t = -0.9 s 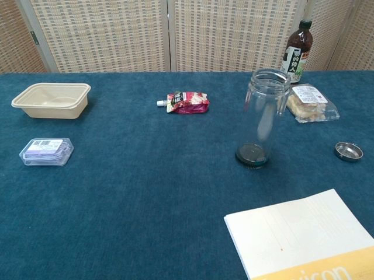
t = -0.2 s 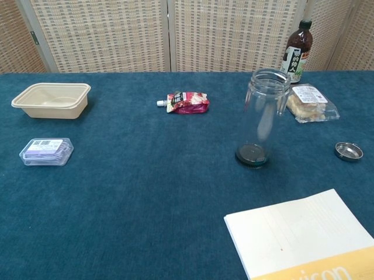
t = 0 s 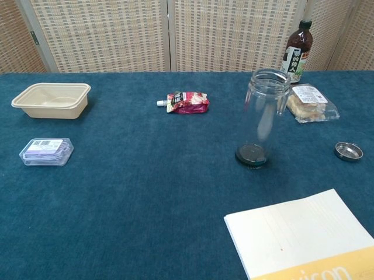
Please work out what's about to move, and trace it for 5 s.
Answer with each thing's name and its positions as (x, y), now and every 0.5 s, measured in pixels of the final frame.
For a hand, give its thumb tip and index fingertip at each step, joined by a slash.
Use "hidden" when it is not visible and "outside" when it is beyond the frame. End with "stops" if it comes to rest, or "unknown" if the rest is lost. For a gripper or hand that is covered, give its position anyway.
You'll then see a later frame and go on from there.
round metal tea strainer: (349, 152) (349, 152) (349, 152) (349, 152) (349, 152) (349, 152) (349, 152) (350, 151) (348, 134) (327, 89) (295, 54)
right robot hand: outside outside outside (372, 144)/(359, 134) (364, 147)/(352, 138) (359, 150)/(349, 144) (355, 150)/(350, 149) (354, 148)/(350, 150) (352, 131)/(348, 132) (332, 82)/(327, 85) (298, 41)/(293, 45)

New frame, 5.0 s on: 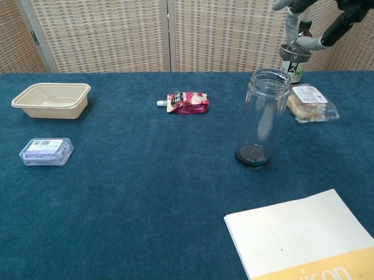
round metal tea strainer: (295, 54) (271, 57) (271, 69) (272, 72) (271, 79) (270, 82) stops
right robot hand: (298, 41)/(293, 45) (274, 45)/(269, 50) (272, 57)/(268, 61) (274, 61)/(270, 64) (283, 63)/(263, 52) (307, 68)/(273, 46) (315, 86)/(276, 62) (308, 103)/(269, 79) (306, 92)/(265, 66) outside outside

